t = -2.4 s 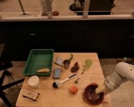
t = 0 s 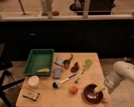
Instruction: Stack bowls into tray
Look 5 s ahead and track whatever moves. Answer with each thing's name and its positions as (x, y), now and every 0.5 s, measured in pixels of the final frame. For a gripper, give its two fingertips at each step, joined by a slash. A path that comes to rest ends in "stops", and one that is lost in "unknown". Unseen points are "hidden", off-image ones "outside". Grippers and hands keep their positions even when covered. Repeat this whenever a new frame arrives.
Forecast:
dark maroon bowl: (94, 94) (94, 94) (94, 94) (94, 94) (94, 94) (93, 94) (92, 94) (93, 93) (94, 92) (94, 90) (92, 87)
red bowl: (93, 94) (93, 94) (93, 94) (93, 94) (93, 94) (93, 94) (92, 94) (93, 94) (94, 93) (94, 91) (92, 88)
robot's right gripper: (106, 94)/(94, 93) (106, 94)/(94, 93) (107, 95)/(94, 94) (108, 96)/(94, 95) (106, 96)/(93, 96) (104, 98)/(91, 97) (100, 99)/(93, 98) (98, 98)/(97, 98) (99, 97)/(98, 97) (100, 95)/(99, 95) (98, 91)/(97, 91)

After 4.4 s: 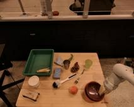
dark maroon bowl: (94, 91) (93, 88) (91, 85) (88, 81) (86, 77) (85, 76) (84, 75) (83, 72) (81, 70) (79, 68) (77, 68)
red bowl: (94, 92) (93, 88) (90, 85) (88, 82) (86, 78) (85, 77) (84, 75) (83, 73) (80, 70) (78, 69) (76, 68)
robot's right gripper: (100, 95)/(99, 95) (98, 92)/(98, 92) (96, 89)/(96, 89) (94, 84)/(93, 84) (92, 81)/(91, 81) (90, 80)/(89, 80) (90, 80)/(90, 80) (88, 76)/(87, 76) (86, 73)/(85, 73) (83, 71)/(83, 71) (82, 69)/(81, 69)

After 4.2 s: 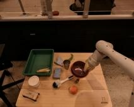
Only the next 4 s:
dark maroon bowl: (80, 69) (78, 68) (76, 67) (74, 66) (72, 66) (70, 65) (68, 64) (65, 63) (63, 62)
red bowl: (80, 70) (78, 69) (76, 68) (74, 67) (72, 66) (69, 66) (67, 65) (65, 64) (63, 63)
robot's right gripper: (85, 73)/(84, 72) (83, 71)/(82, 70) (81, 69)/(80, 69) (80, 68)/(79, 68) (79, 69)/(78, 69) (76, 69)/(76, 68) (73, 68)/(72, 68) (70, 67)/(69, 67) (69, 66)/(68, 66)

